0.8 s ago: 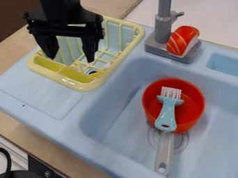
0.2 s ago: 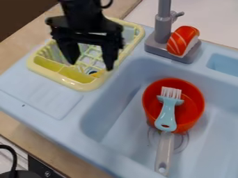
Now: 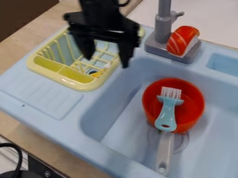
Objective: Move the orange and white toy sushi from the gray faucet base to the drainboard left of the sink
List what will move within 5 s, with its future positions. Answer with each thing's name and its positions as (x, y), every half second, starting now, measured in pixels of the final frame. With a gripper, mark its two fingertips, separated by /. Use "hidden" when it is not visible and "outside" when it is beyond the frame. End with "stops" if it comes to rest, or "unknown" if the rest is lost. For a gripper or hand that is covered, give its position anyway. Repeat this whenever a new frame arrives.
orange and white toy sushi: (183, 41) (183, 41) (183, 41) (183, 41) (183, 42) (182, 45) (172, 60) (161, 75) (142, 83) (109, 80) (76, 77)
black robot gripper: (89, 59)/(125, 67) (128, 49)/(164, 60) (144, 39)/(180, 51) (155, 37)/(190, 50) (162, 41)/(196, 54) (165, 48)/(198, 59) (154, 64)/(187, 72) (143, 80)/(175, 85) (125, 91)/(156, 89) (96, 93)/(124, 81) (68, 94)/(93, 72)

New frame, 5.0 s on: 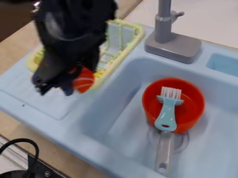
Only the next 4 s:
orange and white toy sushi: (76, 77) (68, 79) (59, 82) (55, 83) stops
black robot gripper: (68, 94)/(93, 72) (60, 97)/(87, 74) (51, 100)/(81, 76) (56, 89)/(90, 70) (71, 68)/(109, 58) (88, 55)/(124, 53) (105, 47)/(139, 53) (114, 40)/(144, 52) (86, 37)/(117, 47)

